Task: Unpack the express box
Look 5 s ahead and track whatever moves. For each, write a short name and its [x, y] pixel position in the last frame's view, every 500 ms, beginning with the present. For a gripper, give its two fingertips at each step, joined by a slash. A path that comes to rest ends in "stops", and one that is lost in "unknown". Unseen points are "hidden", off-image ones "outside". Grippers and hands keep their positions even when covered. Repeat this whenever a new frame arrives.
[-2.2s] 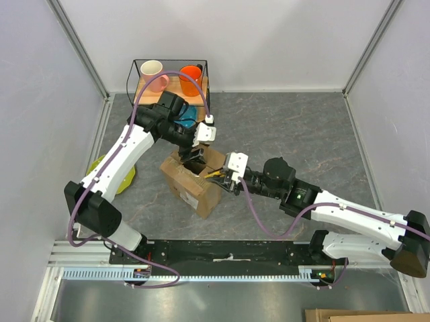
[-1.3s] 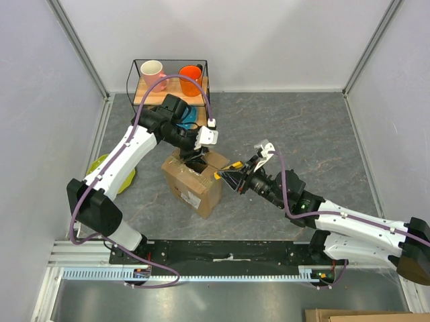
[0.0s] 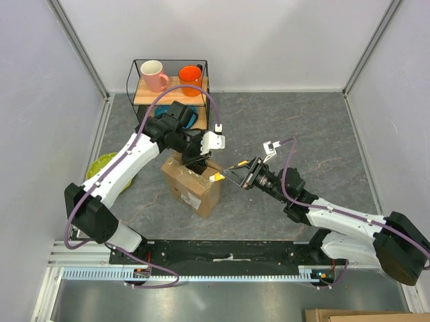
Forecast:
yellow utility knife: [228, 171] [227, 173] [232, 189] [234, 198] [234, 199] [233, 200] [233, 202] [233, 205] [234, 207] [234, 207] [234, 195]
robot's left gripper: [207, 159]/[206, 164] [206, 160]/[206, 165] [207, 156]/[207, 161] [206, 155]/[207, 159] [199, 163]/[200, 166] [197, 165]/[197, 168] [191, 153]/[193, 177] [183, 131]/[190, 157] [175, 123]/[184, 150] stops
robot's right gripper: [221, 173]/[222, 173] [220, 175]/[220, 176] [220, 205]/[220, 205] [226, 217]/[226, 217] [239, 203]/[253, 202] [234, 190]/[250, 190] [232, 185]/[244, 184] [224, 192]/[234, 189] [226, 190]/[238, 185] [228, 200]/[239, 195] [230, 198]/[232, 197]

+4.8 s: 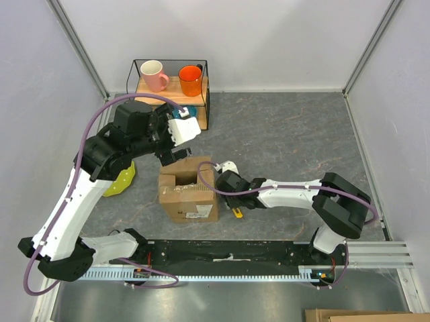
yellow utility knife: [234, 207] [235, 175] [230, 148] [213, 137] [209, 128] [213, 133] [215, 143] [215, 148] [213, 148] [228, 152] [241, 152]
robot's left gripper: [172, 121]/[184, 148] [175, 122]/[186, 150] [190, 126]/[198, 158] [203, 132]/[210, 159] [208, 136]/[216, 158] [213, 151]/[213, 151] [215, 166]/[215, 166] [213, 174]/[213, 174] [211, 176]/[211, 176] [207, 164]/[205, 183] [200, 170]/[200, 195]
robot's right gripper: [228, 202]/[237, 197] [235, 189]/[235, 189] [236, 140]/[236, 140] [215, 129]/[215, 129] [209, 126]/[209, 126] [217, 130]/[217, 130] [218, 157]/[235, 133] [204, 166]/[209, 136] [195, 152]/[196, 143] [215, 150]/[216, 149] [232, 147]/[233, 147]

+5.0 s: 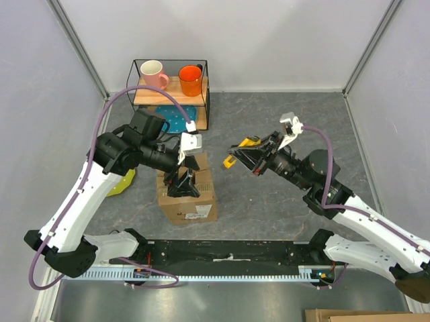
yellow utility knife: [241, 152] [240, 154] [239, 156] [234, 159] [228, 163] [227, 162] [226, 163] [225, 166] [228, 168] [231, 172] [235, 175]
robot's left gripper: [200, 170]/[200, 194] [194, 177]/[195, 200] [194, 183]/[194, 203] [195, 188]/[194, 200] [195, 186]/[194, 198] [190, 192]/[188, 206] [191, 189]/[190, 203] [190, 189]/[190, 203] [194, 191]/[193, 204] stops
robot's right gripper: [230, 146]/[231, 146] [241, 150]/[241, 150] [233, 150]/[233, 150] [224, 156]/[225, 156] [223, 156]/[223, 156] [221, 154]/[221, 154] [218, 161]/[218, 161] [217, 162]/[218, 162] [224, 167]/[225, 167] [218, 167]/[218, 167] [226, 173]/[226, 174]

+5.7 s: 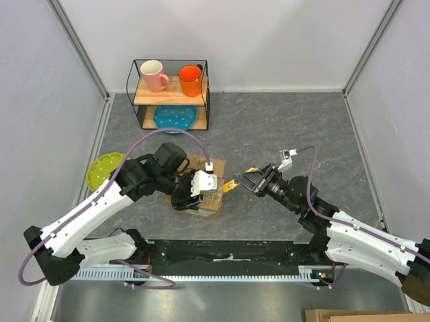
brown cardboard box: [196, 187] [198, 185] [196, 185] [184, 191] [179, 203] [190, 193] [201, 184] [207, 181] [207, 185] stops
yellow utility knife: [239, 180] [243, 182] [242, 183] [229, 182] [226, 186] [225, 177] [224, 168] [225, 165] [228, 170] [230, 175] [232, 169]
robot's left gripper: [198, 193]/[198, 205] [201, 190]/[201, 203] [199, 189]/[200, 202] [186, 191]/[187, 203] [186, 197]/[186, 209] [192, 191]/[193, 203] [203, 172]/[205, 184] [201, 173]/[205, 198] [201, 182]/[201, 206] [199, 200]/[199, 200] [197, 199]/[197, 199]
robot's right gripper: [234, 178]/[234, 178] [241, 184]/[241, 185] [240, 186]/[240, 187] [226, 184]/[226, 184] [222, 191]/[223, 191] [218, 182]/[219, 182] [227, 154]/[228, 153] [223, 168]/[224, 168] [226, 175]/[227, 174] [227, 178]/[228, 177] [228, 171]/[229, 171]

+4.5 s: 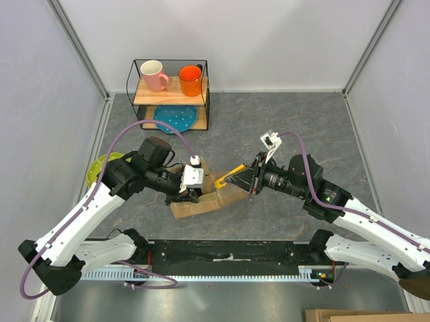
brown cardboard box: [206, 189] [206, 188] [208, 175] [210, 163] [208, 160] [209, 159] [213, 160] [215, 162] [214, 168] [218, 170] [220, 168]
yellow utility knife: [230, 176] [232, 168] [252, 158] [268, 162] [274, 169] [281, 174] [281, 174] [281, 174] [281, 174] hidden hidden
robot's left gripper: [199, 200]/[199, 200] [197, 199]/[197, 199] [193, 182]/[193, 182] [198, 161]/[198, 161] [203, 157]/[203, 157] [209, 155]/[209, 155] [214, 155]/[214, 155] [219, 161]/[219, 161] [219, 180]/[219, 180] [211, 201]/[211, 201] [188, 209]/[188, 209]
robot's right gripper: [227, 178]/[228, 177] [228, 171]/[229, 170] [248, 158]/[249, 157] [264, 163]/[265, 163] [264, 164]/[277, 171] [284, 162]/[303, 170] [245, 142]/[264, 142] [221, 150]/[241, 148] [220, 164]/[241, 160] [222, 168]/[243, 163] [227, 160]/[249, 158]

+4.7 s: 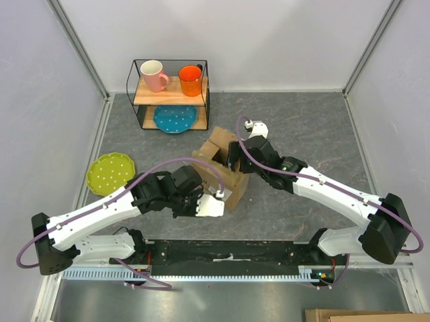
robot's left gripper: [194, 209]/[194, 209] [209, 160]/[209, 160] [219, 129]/[219, 129] [212, 150]/[212, 150] [212, 162]/[212, 162] [206, 173]/[206, 173] [206, 181]/[206, 181] [212, 184]/[212, 184] [206, 178]/[206, 178] [200, 164]/[200, 164] [199, 155]/[199, 155]

